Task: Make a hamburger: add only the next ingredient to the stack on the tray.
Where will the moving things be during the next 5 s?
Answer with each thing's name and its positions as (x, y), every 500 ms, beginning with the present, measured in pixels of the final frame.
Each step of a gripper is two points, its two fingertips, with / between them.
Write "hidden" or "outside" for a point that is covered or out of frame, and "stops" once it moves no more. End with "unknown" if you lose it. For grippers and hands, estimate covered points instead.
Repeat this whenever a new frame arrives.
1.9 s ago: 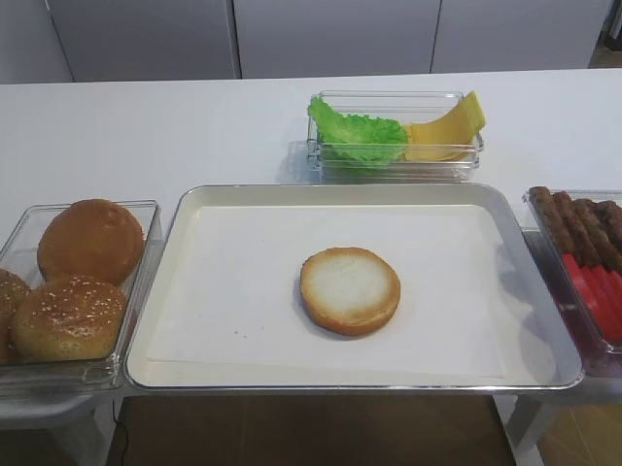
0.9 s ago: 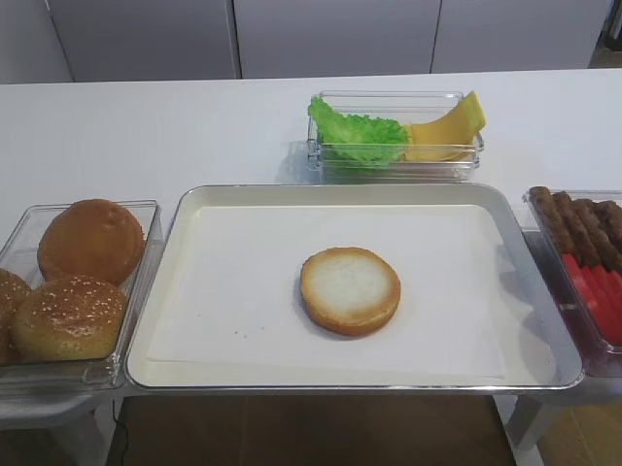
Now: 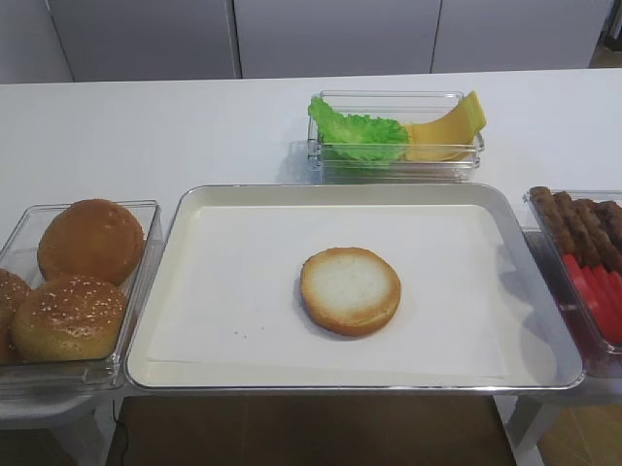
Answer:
green lettuce leaf: (354, 130) (354, 130) (354, 130) (354, 130) (354, 130) (354, 130) (355, 131) (356, 131) (355, 131) (350, 110) (362, 73)
robot's right gripper: outside outside (562, 107)/(620, 117) (415, 70)/(454, 82) (327, 83)/(362, 92) (297, 103)/(332, 109) (303, 117)/(328, 120) (315, 119)/(317, 119) (315, 121)/(316, 121) (328, 90)/(329, 90) outside

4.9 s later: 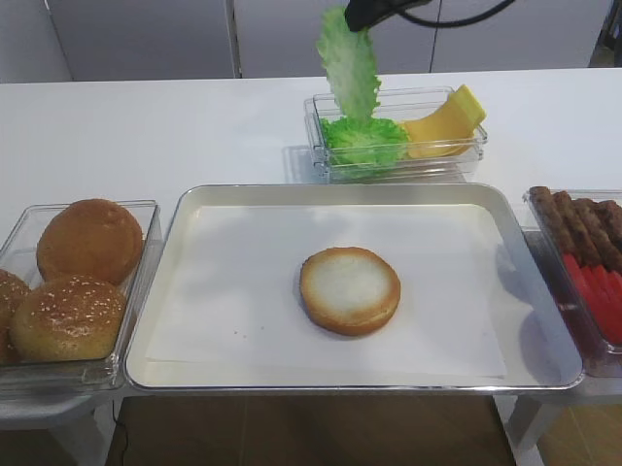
green lettuce leaf: (349, 66) (399, 96) (399, 159) (399, 221) (389, 242) (377, 251) (372, 256) (368, 258) (371, 261) (369, 261) (356, 282)
robot's right gripper: (343, 23)/(343, 23) (399, 51)/(400, 51) (427, 165)/(427, 165) (405, 193)/(405, 193) (379, 207)/(379, 207) (362, 223)/(363, 223) (351, 226)/(351, 226) (355, 230)/(355, 230) (362, 232)/(362, 232) (362, 228)/(363, 228) (346, 228)/(377, 230)

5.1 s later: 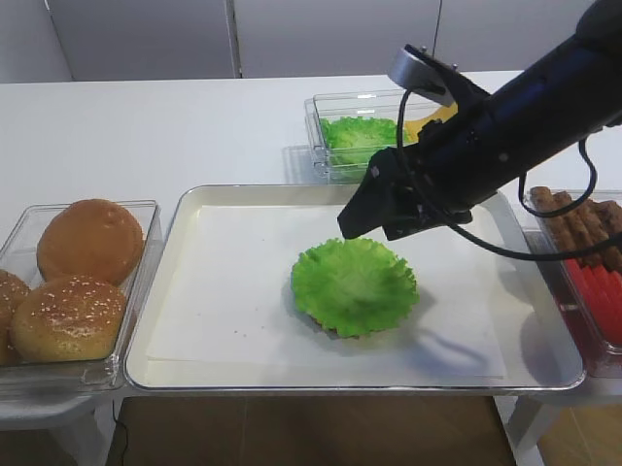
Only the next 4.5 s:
robot's right gripper: (343, 229)/(379, 231) (404, 213)/(440, 210) (532, 183)/(579, 173) outside outside stops

